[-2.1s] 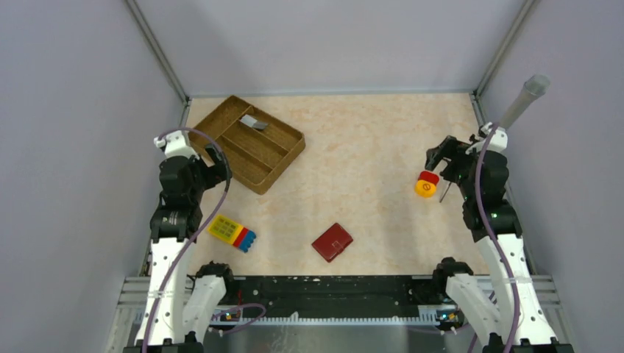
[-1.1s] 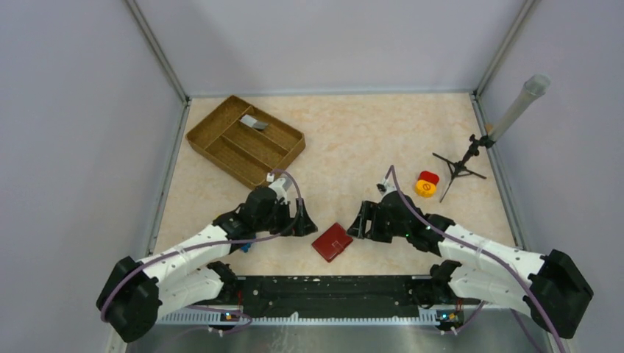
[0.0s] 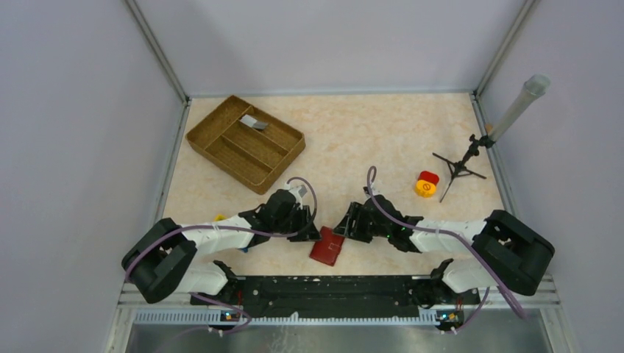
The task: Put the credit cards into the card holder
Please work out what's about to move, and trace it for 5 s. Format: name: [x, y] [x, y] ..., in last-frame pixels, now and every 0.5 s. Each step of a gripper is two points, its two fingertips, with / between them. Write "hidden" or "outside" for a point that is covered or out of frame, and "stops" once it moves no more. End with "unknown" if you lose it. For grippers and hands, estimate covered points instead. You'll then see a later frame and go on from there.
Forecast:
red card holder: [328, 246] [329, 245] [331, 227] [316, 198] [315, 200] [311, 204] [308, 207] [310, 206] [306, 197] stops
robot's left gripper: [317, 238]/[321, 238] [318, 238]/[321, 238] [304, 215]/[324, 211] [291, 197]/[305, 179] [293, 213]/[304, 192] [290, 210]/[295, 186] [293, 208]/[300, 185] [298, 201]/[300, 196] [298, 188]/[298, 188] stops
robot's right gripper: [333, 231]/[344, 234] [329, 233]/[336, 235] [331, 209]/[332, 209] [318, 191]/[319, 190] [306, 197]/[307, 196] [302, 203]/[303, 202] [298, 207]/[299, 206] [297, 205]/[298, 204] [305, 208]/[321, 187] [311, 198]/[317, 191] [313, 210]/[317, 204]

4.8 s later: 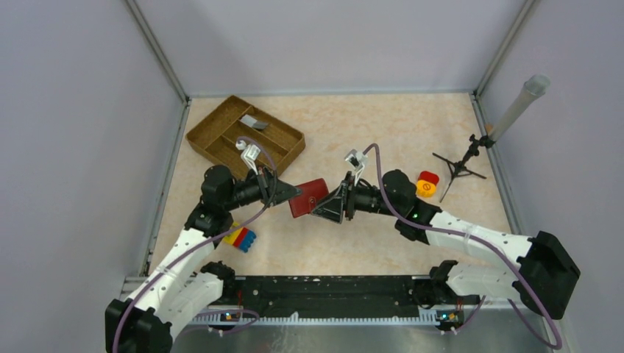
red card holder: [309, 197] [309, 196] [310, 196] [309, 197] [307, 208] [310, 239] [308, 240] stops
robot's left gripper: [301, 190]/[301, 190] [301, 188]/[301, 189] [302, 189]/[302, 189] [302, 188]/[302, 188] [300, 195]/[300, 195] [292, 235]/[302, 228] [285, 225]/[302, 222] [286, 230]/[304, 229] [293, 238]/[306, 237] [284, 236]/[300, 235] [284, 235]/[301, 233]
robot's right gripper: [312, 209]/[316, 203] [315, 206]/[319, 200] [310, 209]/[311, 206] [307, 207]/[307, 207] [306, 215]/[311, 207] [330, 217]/[344, 215] [325, 233]/[337, 235] [317, 234]/[324, 235] [310, 218]/[312, 218] [312, 229]/[327, 231] [314, 242]/[326, 243]

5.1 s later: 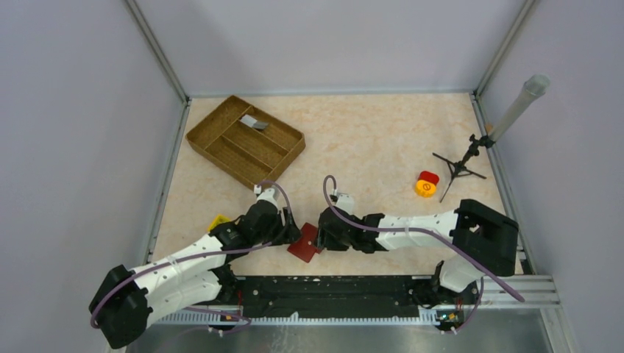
red card holder: [305, 242] [309, 241] [317, 238] [320, 238] [322, 237] [326, 231] [330, 227] stops
robot's left gripper: [284, 236]/[301, 234] [287, 236]/[309, 237] [299, 237]/[324, 241] [306, 238]/[332, 241] [304, 236]/[331, 241] [296, 233]/[323, 236] [290, 225]/[318, 228] [280, 211]/[306, 211] [301, 216]/[315, 218] [309, 225]/[314, 225] [310, 226]/[314, 226]
robot's right gripper: [315, 243]/[325, 243] [324, 236]/[324, 236] [332, 227]/[332, 227] [335, 228]/[336, 228] [341, 230]/[341, 230] [343, 229]/[343, 229] [344, 230]/[344, 230] [349, 232]/[349, 232] [363, 228]/[363, 228] [352, 211]/[361, 211] [349, 227]/[355, 228]

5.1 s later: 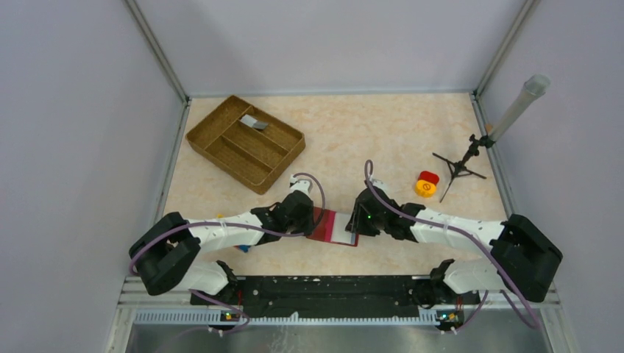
robot's left gripper: [310, 226]/[314, 226] [310, 226]/[315, 226] [310, 226]/[315, 226] [310, 227]/[315, 227] [310, 227]/[315, 228] [298, 220]/[310, 220] [295, 219]/[311, 219] [302, 218]/[320, 219] [283, 198]/[308, 195] [230, 162]/[254, 150] [209, 184]/[229, 169]
robot's right gripper: [347, 227]/[353, 228] [346, 229]/[351, 230] [347, 230]/[352, 231] [337, 226]/[340, 227] [325, 225]/[329, 225] [315, 221]/[326, 222] [315, 219]/[329, 220] [326, 217]/[342, 219] [347, 215]/[367, 218] [333, 170]/[357, 166] [299, 158]/[317, 151]

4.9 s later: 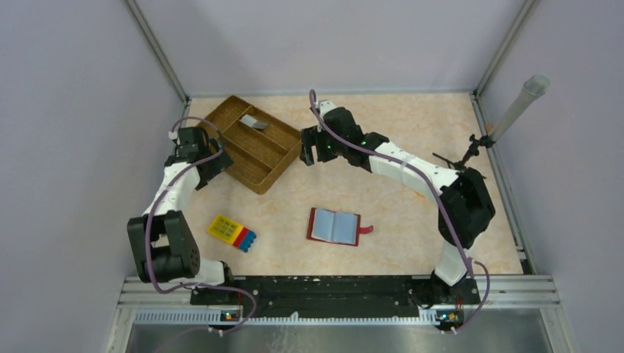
brown wicker divided tray: [246, 143] [246, 143] [248, 144] [253, 144] [278, 148] [288, 151] stops
stack of grey cards: [253, 122] [253, 122] [256, 122] [262, 123] [284, 126] hidden hidden hidden hidden hidden hidden
robot's left gripper: [208, 182]/[229, 165] [218, 180]/[234, 166] [234, 175]/[240, 170] [243, 174]/[246, 173] [260, 175]/[262, 174] stops
robot's right gripper: [301, 157]/[320, 150] [294, 158]/[309, 151] [289, 159]/[303, 153] [285, 153]/[300, 147] [281, 144]/[299, 136] [288, 140]/[307, 132] [286, 136]/[304, 128] [286, 137]/[303, 128] [284, 136]/[301, 128] [285, 135]/[301, 127] [287, 130]/[297, 125]

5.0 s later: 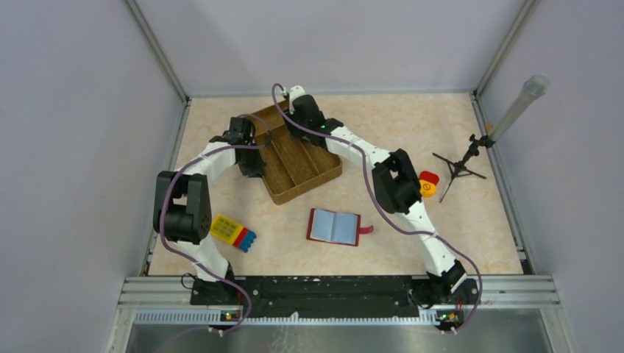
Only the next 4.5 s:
gold credit card with black stripe: hidden hidden hidden [343, 139] [344, 188] [342, 229] [342, 230] [340, 230] [337, 229] [335, 227]
robot's left gripper: [264, 175]/[265, 175] [264, 175]/[265, 175] [260, 178]/[270, 174] [242, 168]/[266, 161] [279, 197]/[300, 195] [302, 222]/[316, 221] [304, 227]/[315, 226] stops
robot's right gripper: [287, 130]/[297, 125] [291, 124]/[294, 123] [302, 113]/[302, 113] [333, 115]/[333, 115] [354, 207]/[354, 207] [345, 218]/[345, 218] [346, 220]/[346, 220] [346, 219]/[346, 219] [342, 218]/[342, 218] [338, 217]/[338, 217]

